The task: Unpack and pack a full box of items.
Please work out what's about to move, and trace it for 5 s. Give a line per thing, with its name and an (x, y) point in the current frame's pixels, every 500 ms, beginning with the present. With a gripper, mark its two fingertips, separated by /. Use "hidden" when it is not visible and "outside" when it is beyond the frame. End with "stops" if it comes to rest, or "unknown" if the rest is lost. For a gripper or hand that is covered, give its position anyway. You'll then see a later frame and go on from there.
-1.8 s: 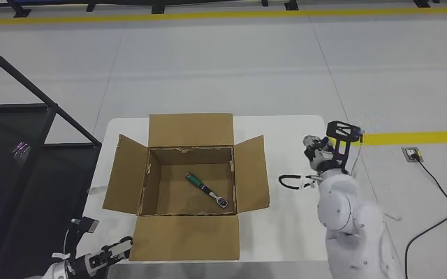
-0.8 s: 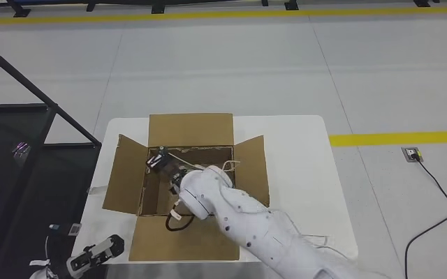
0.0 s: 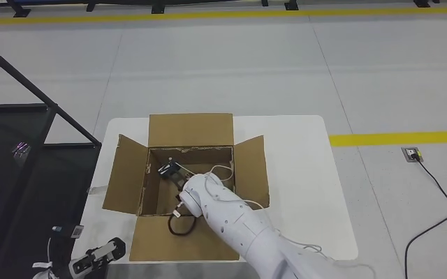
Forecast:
robot's left gripper: (123, 244)/(112, 245) (124, 244)/(114, 245) (106, 237)/(94, 237) (96, 228)/(83, 230) (96, 214)/(85, 213) (123, 205)/(122, 203) (153, 209)/(159, 203) (158, 202)/(160, 189) (157, 196)/(159, 181) (157, 193)/(160, 180) (129, 207)/(122, 198)
robot's right gripper: (181, 192)/(186, 187) (168, 198)/(192, 179) (139, 185)/(174, 160) (142, 199)/(183, 165) (155, 187)/(195, 158) (263, 164)/(272, 158) (247, 173)/(250, 171) (208, 181)/(213, 175) (193, 177)/(205, 175) (187, 178)/(206, 175) (190, 171)/(206, 163)

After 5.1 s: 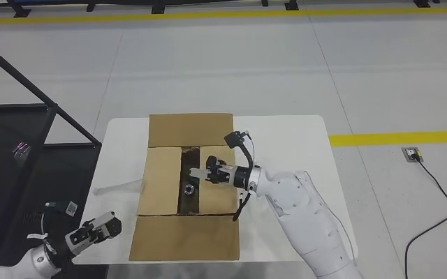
clear tape strip: (120, 188) (120, 188) (120, 188) (120, 188) (120, 188) (120, 188) (120, 188) (120, 188) (117, 188) (116, 187) (111, 186)
robot's left gripper: (119, 222)/(111, 213) (134, 252)/(130, 246) (140, 256)/(122, 256) (141, 230)/(121, 230) (139, 212)/(128, 211) (143, 200)/(140, 195) (145, 193)/(149, 185) (146, 188)/(150, 180) (118, 187)/(105, 179) (109, 193)/(89, 187) (126, 209)/(105, 189)
robot's right gripper: (190, 173)/(208, 163) (195, 162)/(210, 156) (226, 117)/(241, 129) (224, 113)/(237, 128) (235, 108)/(235, 123) (238, 120)/(231, 129) (216, 143)/(221, 152) (208, 161)/(217, 172) (211, 162)/(219, 176) stops

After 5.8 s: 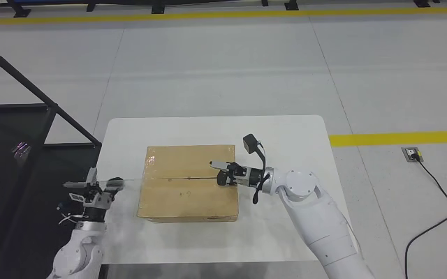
clear tape strip: (104, 184) (94, 174) (87, 165) (102, 155) (130, 155) (156, 162) (177, 167) stops
robot's left gripper: (119, 180)/(92, 168) (110, 175)/(80, 166) (109, 169)/(80, 161) (121, 166)/(94, 159) (139, 165)/(121, 157) (138, 165)/(115, 158) (102, 180)/(64, 172) (113, 195)/(82, 184) (119, 201)/(91, 191) (125, 199)/(100, 188) (122, 201)/(96, 191)
robot's right gripper: (211, 162)/(219, 176) (211, 168)/(219, 181) (218, 169)/(223, 182) (223, 172)/(224, 182) (253, 186)/(240, 189) (251, 185)/(239, 189) (234, 163)/(237, 163) (211, 169)/(225, 152) (204, 152)/(226, 137) (203, 164)/(223, 136) (200, 160)/(217, 133)

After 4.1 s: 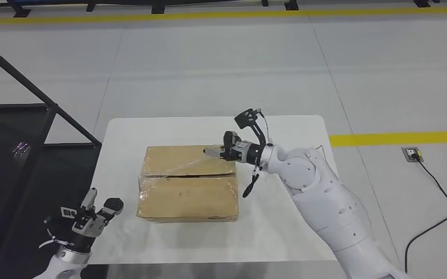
robot's left gripper: (119, 201)/(91, 190) (124, 200)/(99, 189) (121, 202)/(95, 191) (121, 202)/(95, 192) (121, 202)/(95, 192) (119, 200)/(92, 190) (115, 187)/(93, 175) (134, 185)/(131, 167) (140, 176)/(141, 168) (134, 177)/(134, 172) (130, 172)/(129, 172)
robot's right gripper: (203, 153)/(225, 138) (204, 162)/(223, 133) (200, 161)/(215, 136) (201, 160)/(209, 145) (203, 159)/(208, 150) (201, 158)/(208, 145) (204, 161)/(212, 145) (206, 167)/(215, 151) (207, 169)/(215, 153) stops

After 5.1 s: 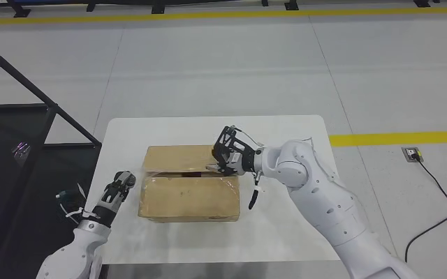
clear tape strip: (175, 173) (175, 175) (173, 178) (173, 180) (172, 183) (170, 187) (168, 190) (168, 190) (169, 188) (167, 179) (168, 177)
robot's left gripper: (129, 171)/(129, 171) (127, 168)/(126, 168) (125, 171)/(125, 171) (126, 189)/(126, 189) (127, 202)/(126, 202) (128, 206)/(128, 206) (129, 206)/(129, 206) (129, 207)/(129, 207) (129, 207)/(129, 207) (118, 188)/(118, 188) (118, 182)/(118, 182)
robot's right gripper: (205, 170)/(213, 154) (209, 171)/(218, 153) (208, 174)/(223, 152) (212, 170)/(221, 153) (205, 169)/(220, 155) (188, 163)/(221, 154) (188, 163)/(229, 162) (191, 160)/(228, 163) (208, 162)/(209, 162) (200, 155)/(200, 155) (207, 155)/(207, 155)

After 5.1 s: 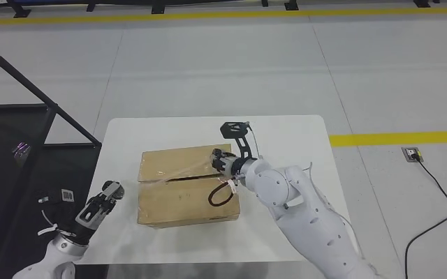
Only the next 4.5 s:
clear tape strip: (169, 176) (167, 180) (169, 180) (173, 179) (175, 179) (176, 179) (178, 179) stops
robot's left gripper: (119, 182)/(118, 182) (119, 179)/(119, 179) (120, 176)/(120, 176) (122, 177)/(122, 177) (125, 178)/(125, 178) (125, 181)/(123, 176) (120, 178)/(111, 172) (147, 177)/(128, 159) (148, 178)/(132, 159) (151, 179)/(137, 160)
robot's right gripper: (209, 156)/(209, 156) (205, 160)/(205, 160) (211, 168)/(211, 168) (213, 169)/(213, 169) (215, 169)/(216, 169) (217, 169)/(217, 169) (219, 170)/(219, 170) (218, 170)/(218, 170) (218, 171)/(218, 171) (211, 171)/(227, 169)

